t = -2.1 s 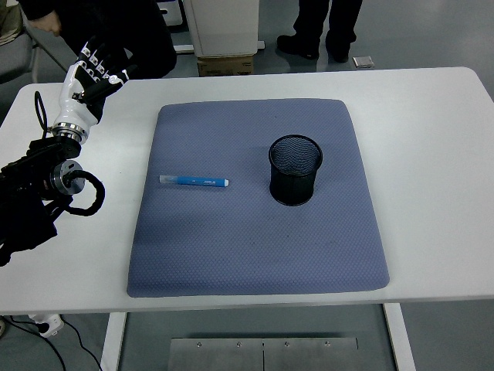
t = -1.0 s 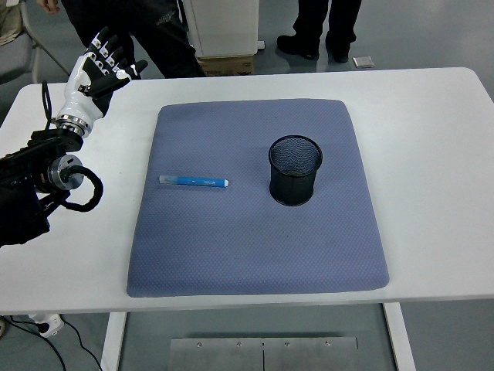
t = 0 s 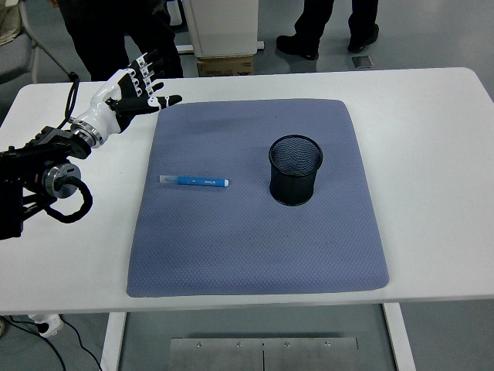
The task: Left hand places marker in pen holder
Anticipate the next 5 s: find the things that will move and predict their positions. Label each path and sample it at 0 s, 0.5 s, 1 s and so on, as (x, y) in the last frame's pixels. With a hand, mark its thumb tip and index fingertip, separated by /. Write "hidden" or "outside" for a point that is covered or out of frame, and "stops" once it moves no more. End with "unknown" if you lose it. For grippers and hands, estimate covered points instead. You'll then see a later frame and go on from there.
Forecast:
black and white robot hand: (181, 98)/(157, 52) (183, 119)/(174, 68) (201, 149)/(207, 93) (221, 156)/(235, 97) (212, 168)/(230, 111) (188, 166)/(209, 111) (177, 177)/(203, 125) (181, 184)/(205, 134) (189, 191)/(210, 140) (190, 188)/(210, 137) (192, 181)/(209, 150)

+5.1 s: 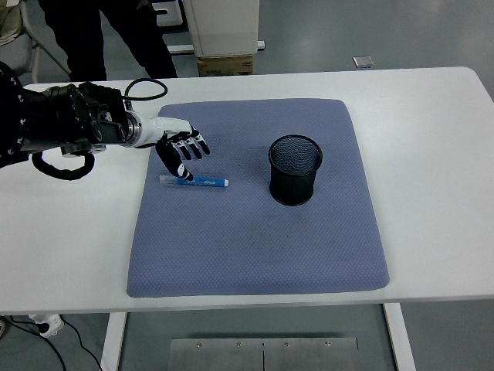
black and white robot hand: (192, 179)/(208, 153) (193, 177)/(209, 152) (197, 170)/(210, 161) (199, 182)/(211, 173) (197, 185)/(209, 177) (195, 185)/(208, 175) (194, 185)/(207, 176) (193, 188)/(205, 178) stops

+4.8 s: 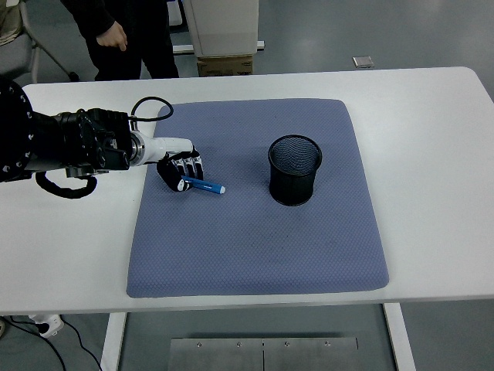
blue marker: (193, 182) (197, 182) (202, 173) (216, 164) (220, 148) (220, 130) (230, 125) (256, 109) (268, 121) (262, 121) (259, 120)
black and white robot hand: (191, 185)/(201, 179) (195, 185)/(205, 179) (201, 177)/(211, 171) (214, 167)/(224, 161) (216, 150)/(226, 144) (215, 128)/(221, 125) (225, 123)/(231, 120) (251, 108)/(257, 104) (266, 120)/(273, 117) (262, 122)/(268, 121) (259, 122)/(265, 121)

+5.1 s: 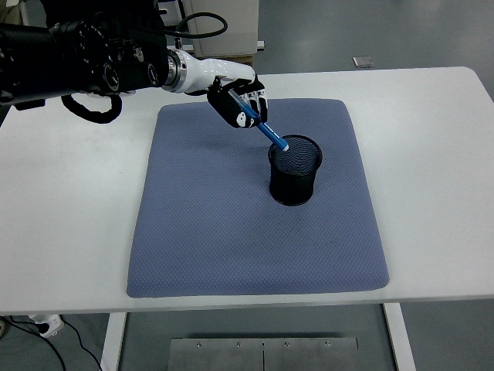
blue marker: (259, 120) (258, 113) (262, 111) (266, 111) (270, 113) (279, 128) (300, 173) (292, 168) stops
black and white robot hand: (259, 121)/(265, 121) (259, 114)/(265, 114) (263, 113)/(269, 112) (268, 113)/(274, 112) (270, 115)/(278, 112) (271, 121)/(284, 109) (264, 134)/(294, 91) (271, 127)/(305, 61) (279, 97)/(307, 25) (257, 62)/(268, 1) (216, 22)/(220, 0)

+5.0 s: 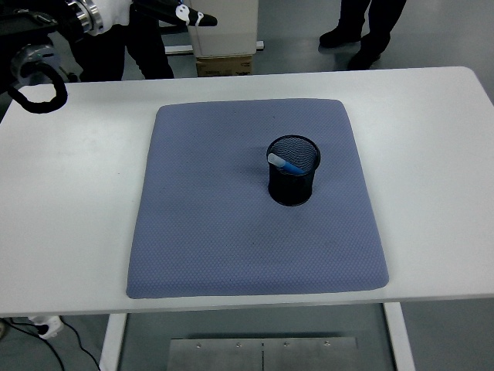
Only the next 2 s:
black and white robot hand: (216, 22)/(220, 0) (169, 3)/(141, 0) (128, 44)/(102, 2) (110, 63)/(81, 30) (113, 91)/(83, 61)

